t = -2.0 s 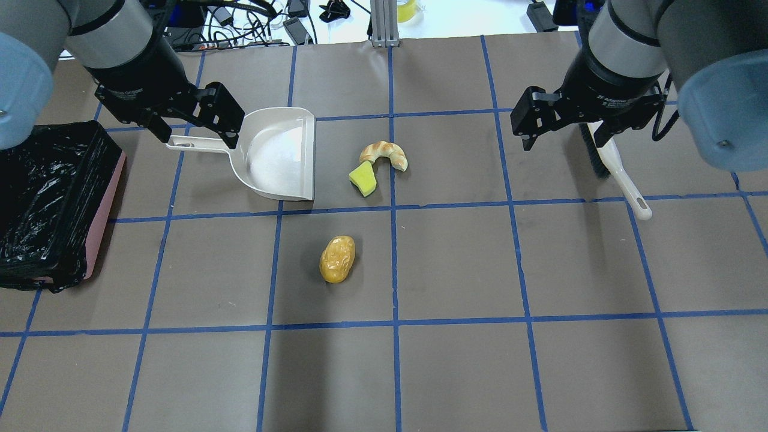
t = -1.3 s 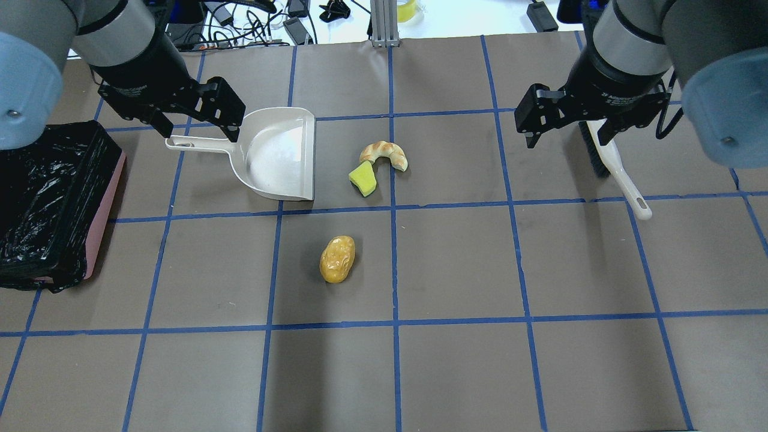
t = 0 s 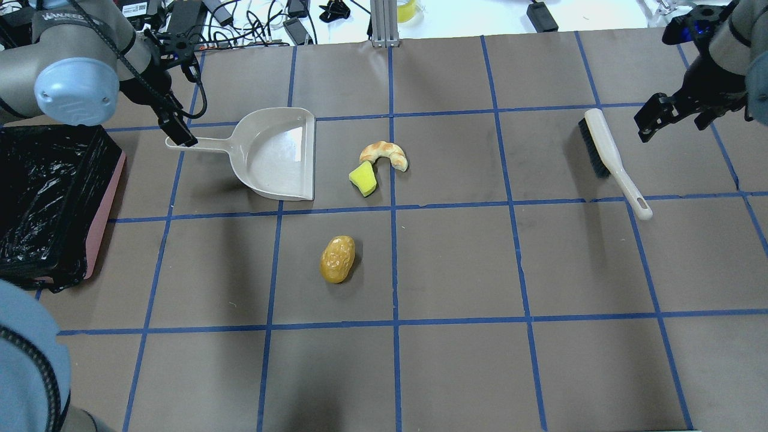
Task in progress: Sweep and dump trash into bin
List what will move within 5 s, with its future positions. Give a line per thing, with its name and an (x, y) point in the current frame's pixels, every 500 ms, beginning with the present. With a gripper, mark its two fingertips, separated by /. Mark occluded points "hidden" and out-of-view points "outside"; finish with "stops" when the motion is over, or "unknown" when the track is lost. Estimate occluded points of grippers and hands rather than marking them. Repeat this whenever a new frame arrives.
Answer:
white brush with black bristles: (611, 158) (611, 158) (611, 158) (611, 158) (611, 158) (593, 152) (541, 151) (464, 164) (426, 174) (399, 181) (362, 187)
robot's left gripper: (183, 113)/(194, 145) (198, 115)/(199, 148) (207, 123)/(204, 155) (214, 135)/(210, 167) (220, 144)/(218, 174) (228, 148)/(226, 179) (237, 155)/(235, 179) (237, 162)/(236, 172) stops
robot's right gripper: (638, 145)/(689, 134) (618, 182)/(663, 173) (608, 196)/(649, 188) (608, 201)/(637, 196) (617, 200)/(629, 198) (612, 190)/(625, 189) (539, 189)/(552, 188) (459, 202)/(471, 202) (419, 213)/(432, 213) (398, 220)/(410, 221) (353, 228)/(365, 229)

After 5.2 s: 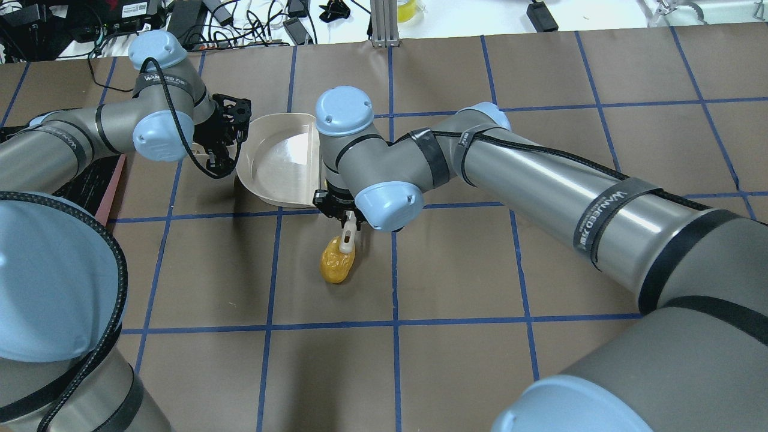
white dustpan: (269, 157) (269, 157) (269, 157) (263, 161) (253, 188) (251, 215) (252, 224) (254, 224) (254, 224) (253, 223) (224, 204)
white brush with black bristles: (349, 188) (305, 184) (285, 174) (308, 168) (350, 191) (372, 243) (360, 262) (335, 262) (318, 254) (305, 243) (336, 222)
curved croissant piece: hidden (312, 134) hidden hidden (282, 171) (281, 197) (282, 206) (283, 206) hidden hidden hidden
yellow-green sponge piece: hidden (260, 169) hidden (256, 168) (246, 195) (243, 223) (244, 232) (245, 234) hidden hidden hidden
robot's left gripper: (235, 165)/(235, 168) (235, 165)/(235, 169) (235, 165)/(235, 169) (231, 164)/(230, 167) (216, 188)/(215, 192) (213, 219)/(212, 222) (212, 228)/(211, 232) (216, 229)/(215, 233) stops
robot's right gripper: (334, 225)/(346, 227) (288, 222)/(300, 225) (265, 211)/(277, 215) (289, 208)/(302, 213) (337, 229)/(351, 232) (363, 285)/(377, 288) (348, 315)/(361, 318) (322, 306)/(335, 310) (277, 282)/(290, 287) (265, 273)/(276, 279) (294, 264)/(307, 268)

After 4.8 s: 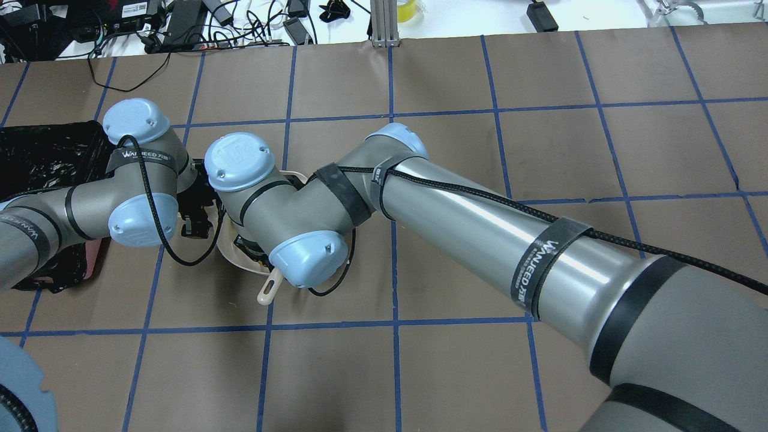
white dustpan: (252, 222) (194, 185) (136, 148) (106, 128) hidden hidden hidden hidden (2, 170) (53, 137) (169, 109)
white brush with black bristles: (298, 238) (379, 205) (459, 173) (520, 154) (559, 149) (597, 144) (612, 145) (612, 150) (611, 153) (614, 155) (617, 159)
curved croissant piece: hidden hidden hidden (127, 110) hidden hidden (46, 178) (43, 175) (42, 175) hidden (42, 175)
yellow-green sponge piece: hidden hidden hidden (96, 126) hidden hidden hidden (46, 211) (56, 192) stops
orange-yellow potato: hidden hidden hidden (110, 154) hidden hidden (30, 239) stops
robot's left gripper: (214, 225)/(214, 229) (209, 220)/(209, 223) (150, 189)/(150, 193) (12, 180)/(12, 183) outside outside outside outside outside outside (141, 119)/(141, 123)
robot's right gripper: (274, 272)/(286, 277) (331, 249)/(345, 252) (443, 216)/(458, 217) (530, 189)/(545, 189) (581, 188)/(595, 188) (607, 188)/(621, 188) (611, 190)/(624, 189) (612, 193)/(624, 193) (610, 196)/(623, 196) (604, 197)/(629, 197) (603, 191)/(640, 190)

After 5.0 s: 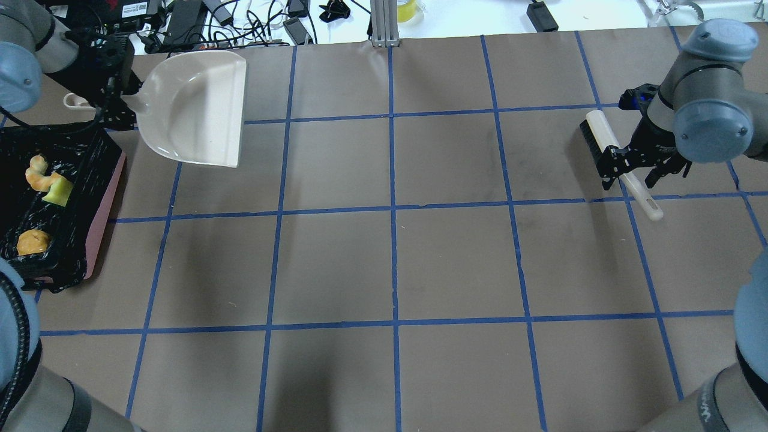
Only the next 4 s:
white dustpan: (179, 107) (230, 116) (254, 136) (264, 144) stops
robot's left gripper: (149, 119)/(149, 123) (211, 130)/(211, 134) (225, 141)/(224, 145) (234, 146)/(233, 150) (238, 147)/(236, 154) (233, 126)/(227, 152) (222, 116)/(219, 144) (227, 102)/(238, 131) (198, 107)/(236, 125)
robot's right gripper: (603, 190)/(641, 189) (605, 190)/(645, 190) (616, 178)/(662, 178) (627, 153)/(685, 154) (564, 146)/(626, 148) (534, 150)/(595, 151) stops

